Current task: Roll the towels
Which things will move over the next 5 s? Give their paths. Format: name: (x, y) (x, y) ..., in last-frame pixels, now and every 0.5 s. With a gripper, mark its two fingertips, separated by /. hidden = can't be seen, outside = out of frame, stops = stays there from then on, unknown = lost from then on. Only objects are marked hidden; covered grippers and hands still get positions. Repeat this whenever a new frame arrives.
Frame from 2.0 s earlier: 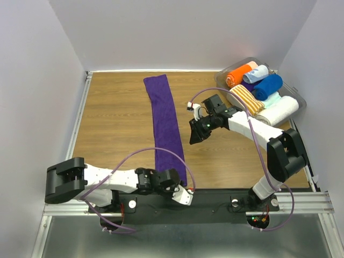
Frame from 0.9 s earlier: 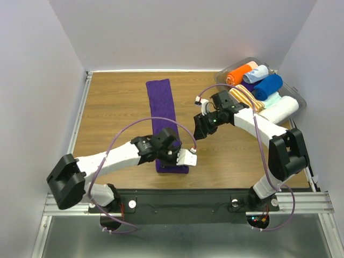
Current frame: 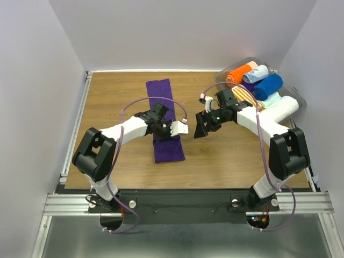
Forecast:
robot's left gripper: (168, 137)/(168, 137) (168, 129)/(168, 137) (154, 111)/(162, 128) (147, 135)/(151, 154) (162, 159)/(159, 173) (164, 159)/(163, 167) (166, 163)/(166, 165) (163, 154)/(163, 155) (162, 149)/(162, 151) stops
robot's right gripper: (194, 136)/(204, 132) (194, 137)/(204, 132) (189, 138)/(193, 135) (171, 150)/(174, 148) (173, 155)/(175, 154) (173, 146)/(177, 145) (186, 129)/(196, 123) (193, 135)/(203, 124) (198, 136)/(206, 124) (199, 137)/(202, 129) (179, 156)/(179, 142)

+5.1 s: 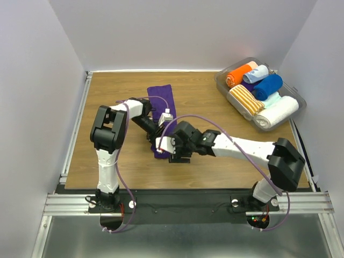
purple towel: (163, 122) (163, 122) (163, 120) (165, 126) (166, 128) (166, 128) (167, 128) (167, 126) (167, 126) (165, 129) (164, 130)
robot's left gripper: (163, 148)/(164, 149) (163, 147)/(163, 148) (162, 145)/(163, 149) (140, 125)/(144, 136) (143, 138)/(144, 157) (161, 152)/(157, 169) (163, 152)/(162, 160) (164, 157)/(163, 160) (168, 155)/(167, 157) (166, 159)/(166, 159) (165, 160)/(165, 161)
robot's right gripper: (177, 159)/(177, 145) (171, 157)/(170, 145) (170, 153)/(170, 152) (170, 160)/(170, 160) (167, 160)/(167, 160) (167, 160)/(167, 160) (168, 160)/(168, 160) (171, 142)/(175, 140) (190, 126)/(196, 116) (175, 162)/(177, 146) (168, 166)/(168, 151)

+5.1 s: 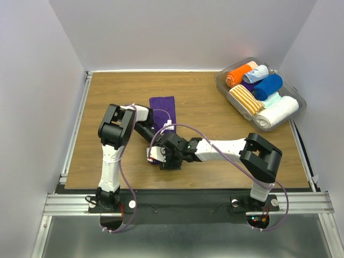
purple towel: (163, 131) (163, 133) (162, 141) stops
robot's left gripper: (164, 160)/(164, 160) (157, 148)/(158, 151) (123, 122)/(129, 128) (116, 118)/(126, 135) (145, 151)/(143, 170) (159, 158)/(155, 176) (158, 162)/(157, 166) (158, 163)/(158, 167) (159, 160)/(158, 162) (163, 165)/(163, 166) (164, 165)/(163, 166)
robot's right gripper: (170, 166)/(169, 155) (169, 166)/(168, 164) (166, 173)/(166, 171) (165, 167)/(166, 166) (163, 168)/(164, 168) (164, 167)/(164, 167) (165, 164)/(166, 164) (170, 135)/(175, 133) (192, 130)/(198, 119) (184, 155)/(186, 139) (169, 168)/(168, 152)

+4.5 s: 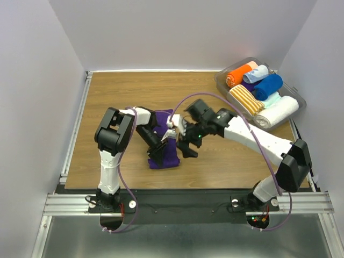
robot's left gripper: (163, 165)/(163, 166) (164, 165)/(163, 166) (162, 163)/(161, 165) (147, 129)/(148, 134) (123, 115)/(129, 129) (150, 146)/(148, 164) (160, 152)/(157, 166) (158, 158)/(157, 162) (158, 156)/(158, 160) (158, 154)/(158, 156) (158, 155)/(158, 156)
robot's right gripper: (184, 155)/(186, 139) (169, 168)/(168, 152) (168, 163)/(168, 163) (166, 166)/(166, 165) (164, 165)/(164, 165) (163, 163)/(163, 163) (164, 163)/(164, 163) (164, 157)/(166, 158) (171, 134)/(176, 134) (187, 124)/(193, 115) (165, 162)/(166, 144)

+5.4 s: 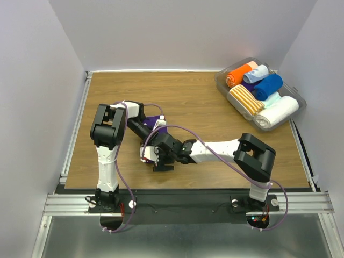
purple towel: (155, 139) (155, 138) (154, 148) (151, 150) (151, 150) (151, 149) (151, 146) (151, 144) (151, 145) (152, 146) (155, 146)
robot's left gripper: (157, 156)/(157, 157) (154, 145)/(155, 148) (122, 116)/(126, 121) (120, 125)/(125, 137) (140, 155)/(138, 171) (151, 157)/(148, 172) (150, 157)/(149, 160) (149, 157)/(149, 161) (151, 159)/(150, 163) (152, 161)/(151, 165) (155, 159)/(155, 163)
robot's right gripper: (162, 165)/(161, 149) (162, 158)/(162, 155) (159, 168)/(159, 166) (156, 168)/(156, 167) (156, 167)/(157, 167) (156, 167)/(157, 167) (156, 160)/(157, 160) (156, 147)/(159, 146) (155, 133)/(158, 132) (158, 140)/(161, 139) (162, 133)/(165, 132)

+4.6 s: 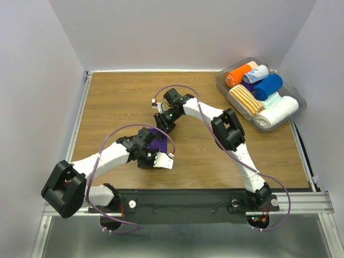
purple towel: (153, 146) (156, 146) (156, 146) (155, 146) (154, 145) (154, 145) (155, 144) (160, 145) (167, 152) (168, 155) (168, 156)
robot's left gripper: (152, 161)/(151, 165) (155, 159)/(154, 163) (155, 159)/(155, 162) (155, 157)/(154, 159) (155, 157)/(155, 158) (155, 157)/(155, 157) (154, 155)/(154, 156) (142, 131)/(143, 136) (131, 121)/(135, 133) (127, 136)/(132, 155) (155, 156)/(151, 174)
robot's right gripper: (159, 138)/(162, 137) (162, 133)/(166, 132) (163, 127)/(173, 123) (185, 108)/(194, 104) (166, 163)/(166, 146) (163, 160)/(161, 145) (160, 156)/(160, 154) (166, 158)/(166, 156) (175, 167)/(175, 165) stops

